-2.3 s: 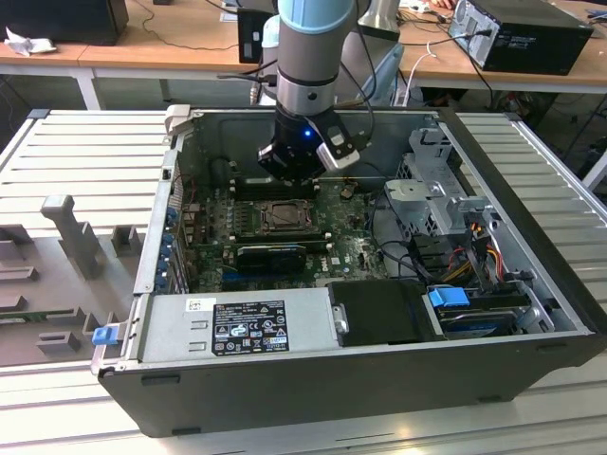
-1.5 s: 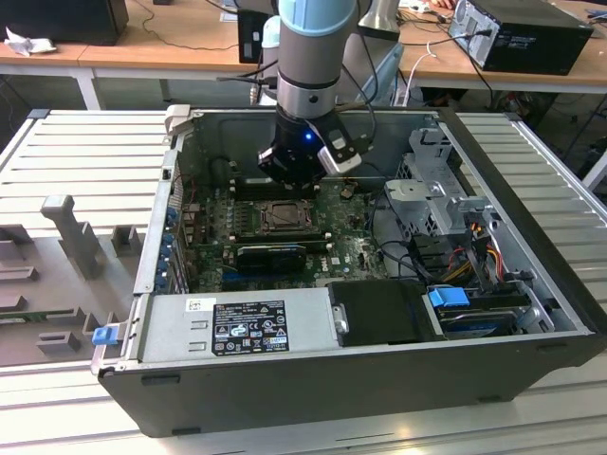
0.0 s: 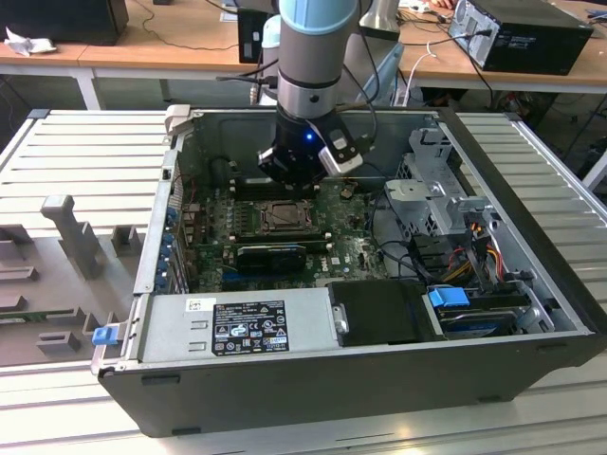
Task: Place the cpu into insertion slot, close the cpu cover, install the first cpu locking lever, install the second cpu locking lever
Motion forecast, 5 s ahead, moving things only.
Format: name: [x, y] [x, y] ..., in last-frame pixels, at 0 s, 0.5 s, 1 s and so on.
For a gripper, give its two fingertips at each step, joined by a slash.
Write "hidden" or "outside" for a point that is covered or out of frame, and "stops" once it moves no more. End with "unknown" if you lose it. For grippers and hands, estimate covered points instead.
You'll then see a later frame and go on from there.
gripper: [296, 200]/[296, 200] [296, 202]/[296, 202] [297, 207]/[297, 207] [297, 205]/[297, 205] [298, 200]/[297, 200] [298, 203]/[298, 203] [299, 204]/[298, 204] [299, 199]/[299, 199] [300, 203]/[299, 203] [300, 206]/[300, 206] [300, 213]/[300, 213]

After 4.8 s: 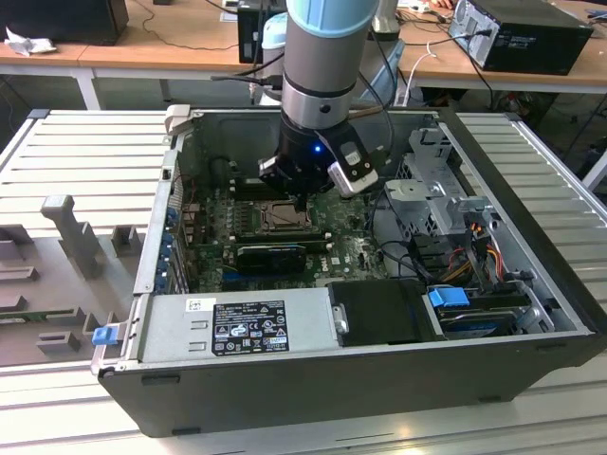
second metal cpu locking lever: [283, 219] [283, 219] [282, 220] [282, 223] [281, 227] stops
gripper: [300, 211]/[300, 211] [296, 217]/[296, 217] [293, 221]/[293, 222] [279, 224]/[278, 224] [274, 229]/[274, 229] [270, 232]/[270, 232] [267, 232]/[266, 232] [264, 232]/[264, 232] [263, 232]/[263, 232] [262, 231]/[261, 231] [257, 230]/[256, 230]

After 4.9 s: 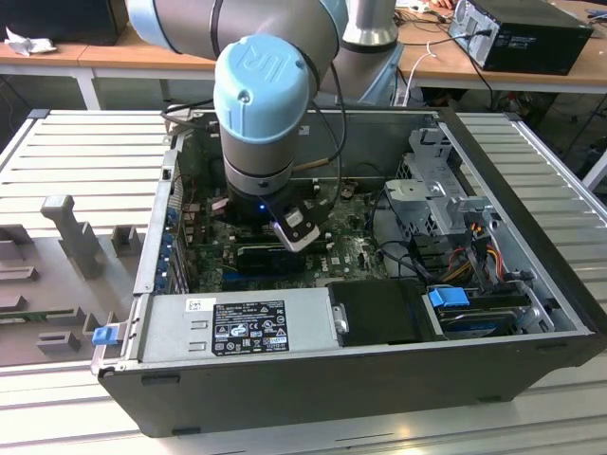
gripper: [257, 231]/[257, 231] [256, 228]/[255, 228] [255, 219]/[255, 219] [255, 205]/[255, 205] [271, 204]/[271, 205] [285, 205]/[284, 205] [286, 214]/[286, 214] [273, 221]/[273, 221] [267, 226]/[266, 226] [264, 228]/[264, 228] [261, 229]/[261, 229]

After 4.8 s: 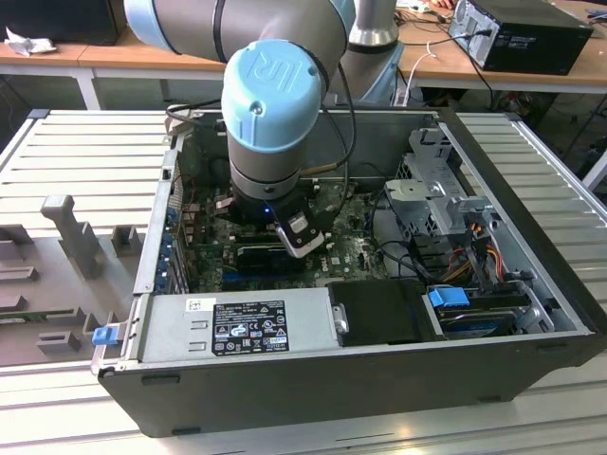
second metal cpu locking lever: [281, 231] [281, 228] [282, 224] [282, 220] [283, 219] [283, 219] [283, 219] [282, 221] [282, 224] [281, 227] [281, 229]
gripper: [261, 229]/[261, 229] [261, 228]/[261, 228] [258, 226]/[257, 226] [257, 210]/[257, 210] [265, 208]/[264, 208] [279, 209]/[279, 209] [284, 216]/[284, 216] [278, 218]/[278, 218] [274, 222]/[274, 222] [271, 226]/[271, 226] [270, 227]/[270, 227]

